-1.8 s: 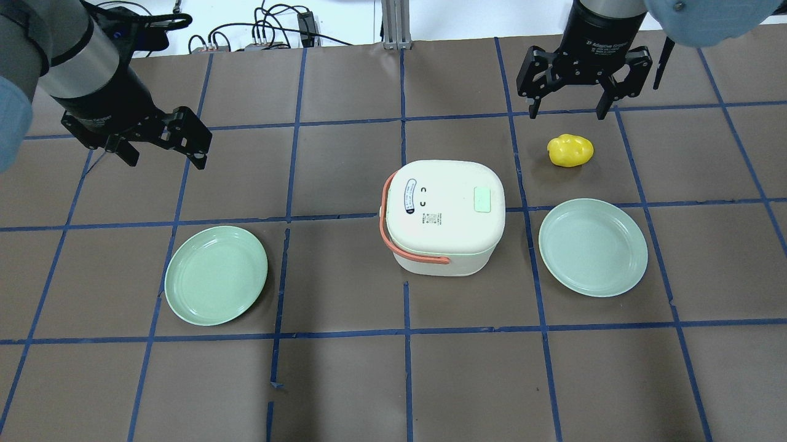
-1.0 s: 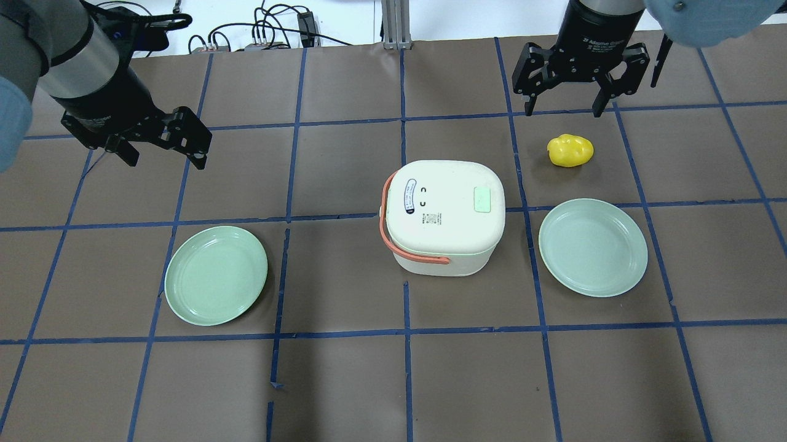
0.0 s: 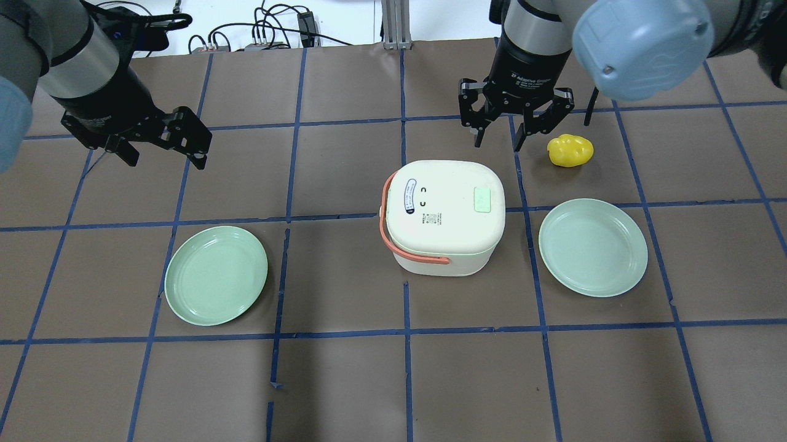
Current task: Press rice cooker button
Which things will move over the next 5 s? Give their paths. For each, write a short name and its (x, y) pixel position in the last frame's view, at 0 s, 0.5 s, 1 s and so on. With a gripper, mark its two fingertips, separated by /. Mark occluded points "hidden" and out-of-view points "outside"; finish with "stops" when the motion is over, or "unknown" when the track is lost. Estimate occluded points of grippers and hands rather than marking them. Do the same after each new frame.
robot's right gripper: (477, 139)/(522, 143) (487, 166)/(490, 166) (484, 178)/(486, 178) (480, 187)/(482, 187) (482, 188)/(484, 188) (481, 186)/(483, 187) stops

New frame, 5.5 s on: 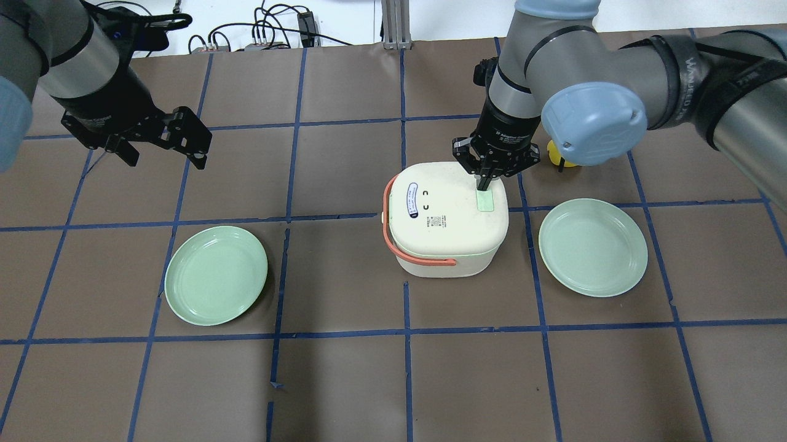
robot's right gripper: (482, 184)/(485, 184) (484, 185)/(486, 185) (484, 184)/(486, 184) (484, 187)/(487, 187) (484, 188)/(487, 188) (484, 188)/(487, 188) (485, 190)/(487, 190) (484, 194)/(487, 194) (486, 194)/(487, 195) (485, 188)/(488, 188) (481, 131)/(509, 135)

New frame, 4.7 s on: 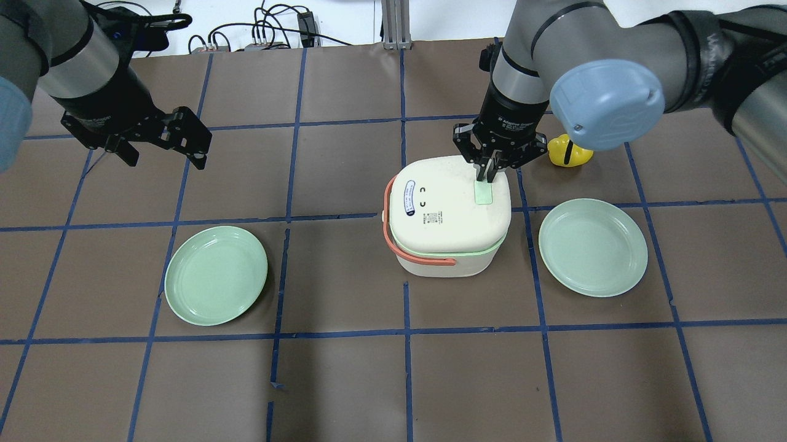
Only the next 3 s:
robot's right gripper: (483, 175)/(489, 176) (479, 111)/(530, 117) (490, 97)/(551, 102) (494, 97)/(555, 101) (503, 101)/(565, 104) (511, 116)/(575, 118) (513, 125)/(577, 127)

